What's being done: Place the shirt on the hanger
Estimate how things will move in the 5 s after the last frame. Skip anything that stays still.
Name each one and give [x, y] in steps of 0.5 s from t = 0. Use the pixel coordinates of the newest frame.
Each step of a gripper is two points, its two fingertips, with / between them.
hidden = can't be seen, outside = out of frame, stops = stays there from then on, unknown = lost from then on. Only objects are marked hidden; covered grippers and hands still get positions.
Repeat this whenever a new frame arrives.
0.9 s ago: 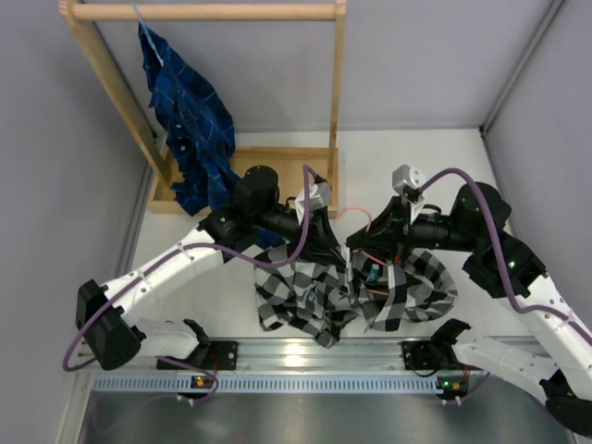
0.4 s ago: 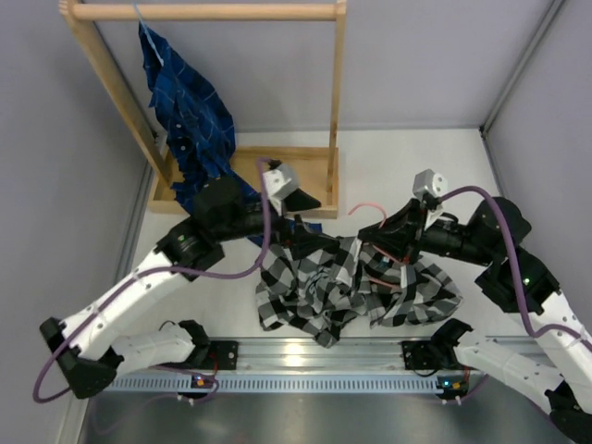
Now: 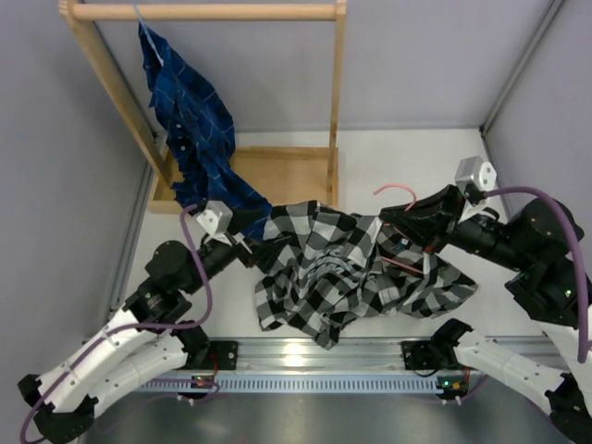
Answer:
black and white checkered shirt: [353, 270] [356, 260] [354, 261] [355, 267] [357, 275] [356, 280] [354, 280] [352, 282] [350, 283] [350, 283] [362, 264]
pink hanger: [396, 241] [400, 225] [400, 219] [393, 224] [389, 234] [387, 240] [383, 240] [377, 246] [372, 252] [371, 249] [379, 210]
robot's left gripper: [265, 212]/[291, 235] [267, 216]/[267, 216] [255, 214]/[261, 213] [242, 167]/[275, 184] [339, 204]/[338, 244] [349, 219]/[339, 249] [347, 238]/[347, 239] [339, 244]/[339, 245] [335, 250]/[335, 250] [334, 246]/[334, 247] [295, 166]/[316, 202]
robot's right gripper: [379, 211]/[379, 211] [396, 195]/[396, 195] [402, 189]/[402, 189] [396, 184]/[396, 184] [384, 215]/[384, 214] [375, 219]/[375, 219] [374, 218]/[374, 217] [417, 275]/[431, 250] [403, 287]/[408, 269] [399, 272]/[399, 272] [412, 248]/[413, 248]

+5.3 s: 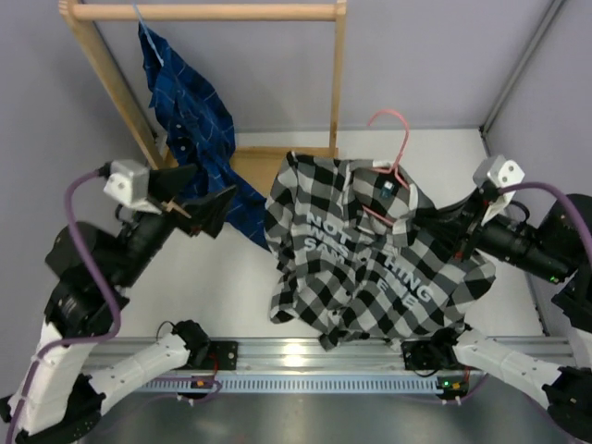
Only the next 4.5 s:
black and white checkered shirt: [370, 252] [350, 143] [333, 152] [315, 179] [303, 170] stops
pink hanger: [384, 185] [378, 70] [351, 97] [309, 115] [294, 76] [282, 71] [282, 74] stops
robot's left gripper: [198, 166]/[236, 185] [197, 229]/[230, 246] [194, 228]/[227, 244] [185, 223]/[220, 231] [164, 225]/[201, 223] [150, 231]/[186, 219] [132, 241]/[165, 219] [136, 249]/[170, 230] [154, 245]/[190, 234] [164, 243]/[199, 235]
robot's right gripper: [412, 215]/[412, 215] [405, 103]/[406, 102] [360, 146]/[360, 146] [303, 137]/[303, 137] [282, 97]/[282, 97] [272, 108]/[272, 108] [267, 131]/[303, 127] [412, 200]/[454, 198] [445, 223]/[488, 223] [440, 223]/[483, 222]

